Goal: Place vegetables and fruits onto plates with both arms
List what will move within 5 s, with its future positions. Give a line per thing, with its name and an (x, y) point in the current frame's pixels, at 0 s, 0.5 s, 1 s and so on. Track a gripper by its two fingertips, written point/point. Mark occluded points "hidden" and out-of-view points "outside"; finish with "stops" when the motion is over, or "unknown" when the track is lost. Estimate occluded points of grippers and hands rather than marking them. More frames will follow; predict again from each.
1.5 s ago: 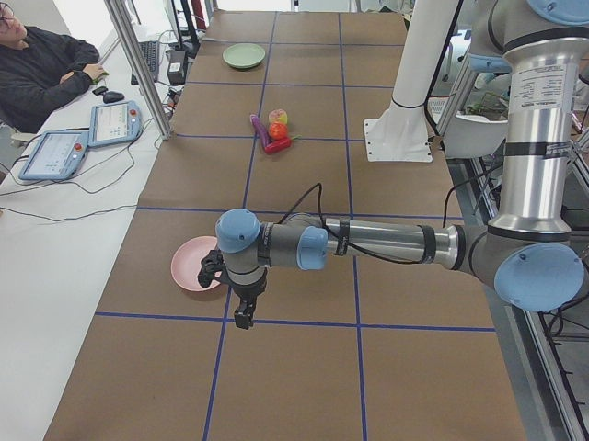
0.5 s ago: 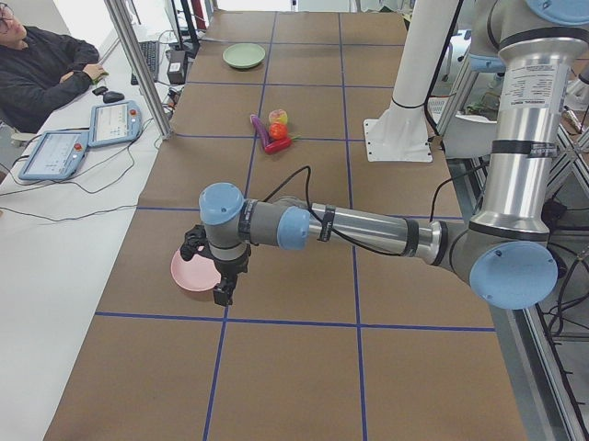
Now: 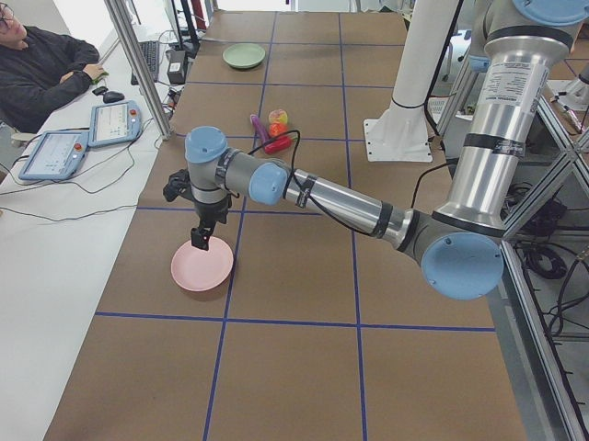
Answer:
robot's left gripper: (205, 249)/(222, 224) (216, 211)/(228, 188) (247, 173)/(250, 152) (269, 150)/(265, 132) (277, 128)/(271, 112) (273, 130)/(267, 114) (268, 142)/(261, 128) (272, 153)/(264, 140) (276, 153)/(269, 143) (278, 156)/(272, 147) (276, 152)/(274, 149)
robot's right gripper: (288, 8)/(289, 1) (283, 9)/(283, 4) (282, 15)/(283, 9) stops

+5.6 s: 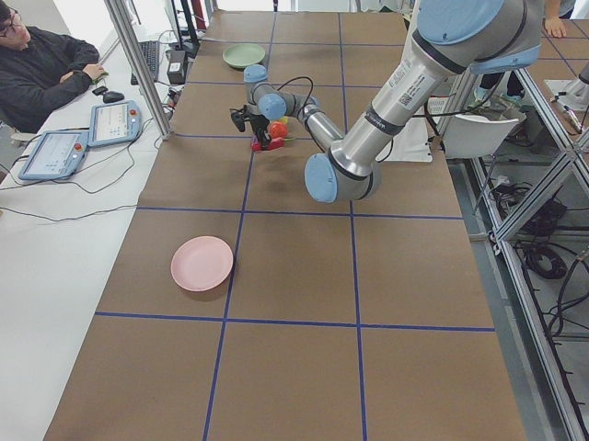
red chili pepper: (270, 144) (240, 165) (211, 186) (197, 208) (191, 230) (192, 244) (197, 253) stops
robot's left gripper: (261, 150)/(259, 147) (240, 155)/(238, 152) (204, 185)/(203, 182) (179, 223)/(180, 219) (174, 239)/(175, 236) (185, 243)/(187, 240) (175, 243)/(184, 232) (167, 239)/(177, 226) stops
robot's right gripper: (274, 15)/(275, 10) (264, 30)/(267, 25) (261, 54)/(265, 48) (263, 71)/(269, 63) (268, 83)/(273, 74) (273, 89)/(278, 80) (271, 100)/(277, 91) (266, 113)/(272, 104) (268, 118)/(274, 109) (269, 121)/(275, 111) (272, 124)/(279, 114)

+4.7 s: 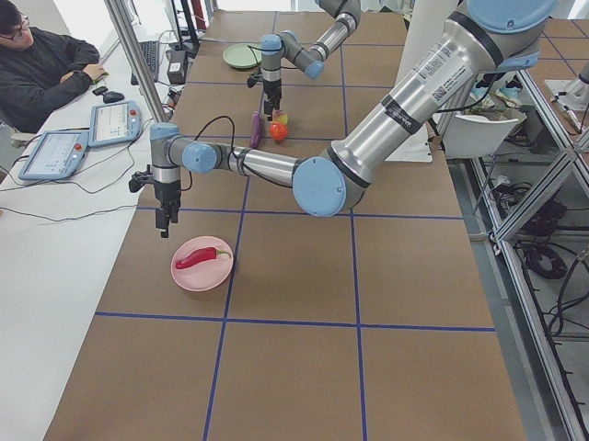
purple eggplant: (257, 130) (257, 130) (257, 130) (257, 130) (257, 130) (257, 130) (257, 130) (255, 128) (253, 125) (247, 122) (224, 123)
yellow-pink peach: (278, 118) (278, 118) (279, 118) (269, 97) (259, 76) (249, 54) (243, 46) (241, 41) (239, 36) (239, 35) (245, 40)
robot's left gripper: (165, 237)/(174, 224) (165, 237)/(174, 223) (169, 230)/(177, 216) (201, 187)/(202, 172) (239, 147)/(234, 134) (260, 140)/(249, 128) (265, 146)/(252, 135) (266, 148)/(253, 137) (259, 144)/(253, 140) (243, 138)/(236, 134) (220, 136)/(213, 131)
robot's right gripper: (271, 122)/(277, 112) (273, 125)/(280, 115) (274, 124)/(280, 116) (266, 111)/(273, 102) (255, 87)/(261, 80) (246, 65)/(250, 57) (240, 51)/(241, 43) (236, 45)/(237, 37) (236, 42)/(236, 33) (237, 42)/(236, 32) (246, 53)/(244, 44)

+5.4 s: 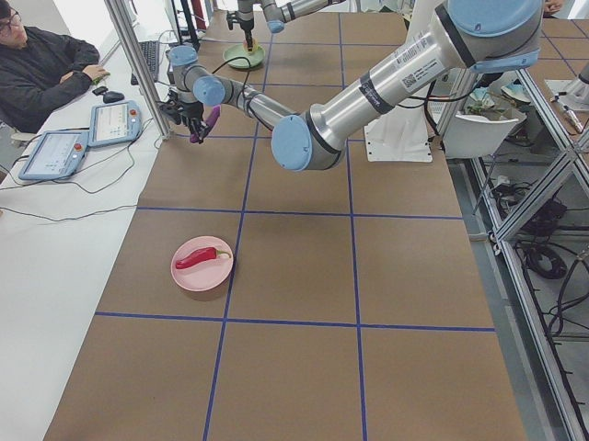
purple eggplant: (207, 123) (188, 149) (190, 181) (191, 214) (199, 229) (208, 243) (213, 255) (213, 262) (212, 268) stops
robot's left gripper: (202, 143)/(196, 139) (176, 167)/(172, 162) (166, 192)/(165, 185) (163, 230)/(166, 222) (172, 257)/(175, 249) (182, 267)/(185, 258) (190, 271)/(192, 262) (188, 280)/(191, 272) (174, 271)/(178, 252) (163, 247)/(167, 224) (160, 245)/(164, 222)
robot's right gripper: (250, 53)/(248, 44) (247, 50)/(247, 40) (247, 51)/(250, 43) (253, 71)/(259, 63) (257, 86)/(264, 78) (260, 94)/(267, 85) (266, 103)/(273, 94) (271, 109)/(278, 100) (275, 115)/(284, 106) (276, 126)/(283, 116) (275, 133)/(282, 122)

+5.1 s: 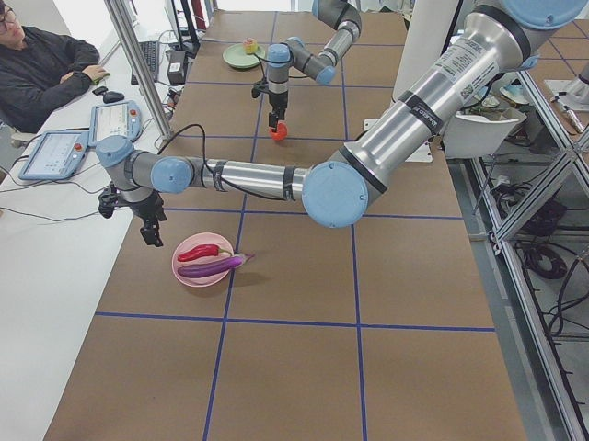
round red fruit: (278, 131) (279, 131) (272, 119) (262, 100) (251, 82) (240, 63) (233, 49) (235, 51) stops
robot's left gripper: (160, 245)/(164, 222) (160, 245)/(164, 221) (162, 231)/(165, 207) (190, 228)/(195, 202) (215, 246)/(224, 219) (223, 258)/(232, 230) (225, 263)/(234, 235) (226, 263)/(234, 236) (225, 262)/(234, 235) (224, 263)/(234, 236) (226, 294)/(240, 266)
robot's right gripper: (275, 134)/(282, 122) (275, 136)/(281, 124) (275, 136)/(280, 125) (266, 119)/(271, 109) (252, 93)/(255, 83) (238, 63)/(239, 53) (232, 55)/(232, 45) (239, 55)/(238, 46) (241, 53)/(240, 42) (252, 36)/(252, 28) (276, 21)/(277, 15)

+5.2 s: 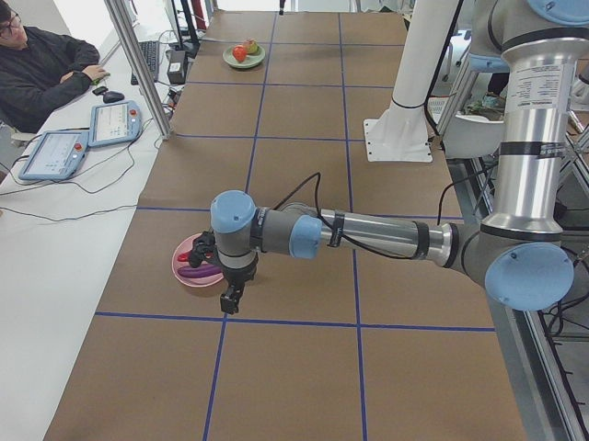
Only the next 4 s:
robot's left gripper: (235, 310)/(249, 281) (251, 328)/(265, 296) (257, 333)/(269, 301) (260, 336)/(272, 303) (260, 336)/(273, 303) (259, 330)/(271, 298) stops
robot's right gripper: (281, 18)/(282, 12) (289, 18)/(291, 12) (292, 12)/(293, 6) (298, 7)/(299, 2) stops

